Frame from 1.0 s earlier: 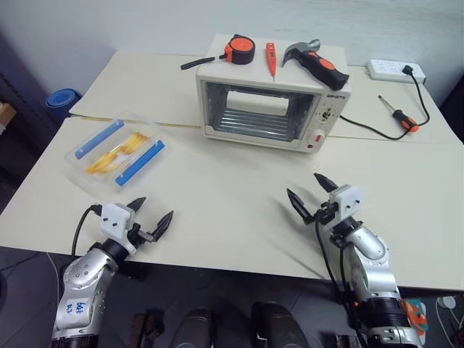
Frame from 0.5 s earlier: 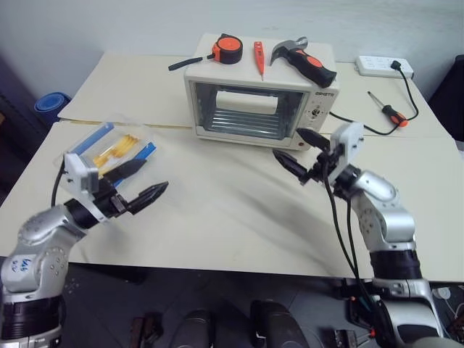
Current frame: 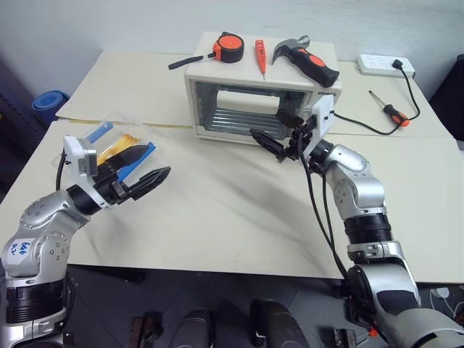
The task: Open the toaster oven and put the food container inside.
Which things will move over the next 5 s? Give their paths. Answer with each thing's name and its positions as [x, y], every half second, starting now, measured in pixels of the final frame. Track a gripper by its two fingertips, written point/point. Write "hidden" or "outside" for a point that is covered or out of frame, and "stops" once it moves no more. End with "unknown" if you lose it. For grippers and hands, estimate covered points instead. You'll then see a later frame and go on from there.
clear food container with blue clips: [107, 155] [107, 154] [108, 155] [114, 155] [123, 153] [112, 155] [116, 153] [159, 144] [241, 145] [250, 147] [254, 141]
glass toaster oven door: [247, 115] [241, 150] [242, 155] [245, 166] [251, 167] [243, 166] [245, 166] [251, 167] [244, 166] [250, 167] [251, 166]
left gripper: [149, 146]/[171, 167] [167, 102]/[177, 108] [202, 137]/[205, 140] [167, 179]/[175, 179] [45, 215]/[72, 207] [73, 168]/[77, 173] [89, 163]/[93, 169] [124, 143]/[125, 153] [203, 139]/[203, 143] [201, 161]/[202, 165] [218, 164]/[219, 167]
right gripper: [250, 130]/[276, 113] [247, 196]/[265, 167] [266, 197]/[283, 169] [289, 197]/[308, 168] [266, 190]/[283, 155] [264, 190]/[281, 155] [262, 191]/[281, 156] [270, 202]/[290, 169] [277, 210]/[297, 181] [266, 207]/[277, 189] [261, 183]/[263, 178]

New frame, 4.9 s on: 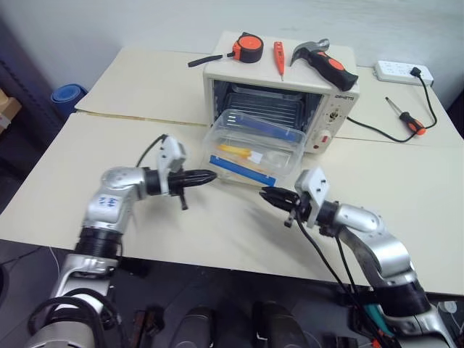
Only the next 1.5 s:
clear food container with blue clips: [254, 148] [253, 113] [251, 112] [248, 111]
glass toaster oven door: [252, 167] [245, 165] [242, 165] [240, 165]
left gripper: [215, 173]/[217, 175] [227, 130]/[229, 133] [196, 145]/[201, 160] [164, 160]/[172, 187]
right gripper: [260, 193]/[262, 188] [267, 141]/[268, 137] [278, 167]/[280, 163] [290, 193]/[292, 190]

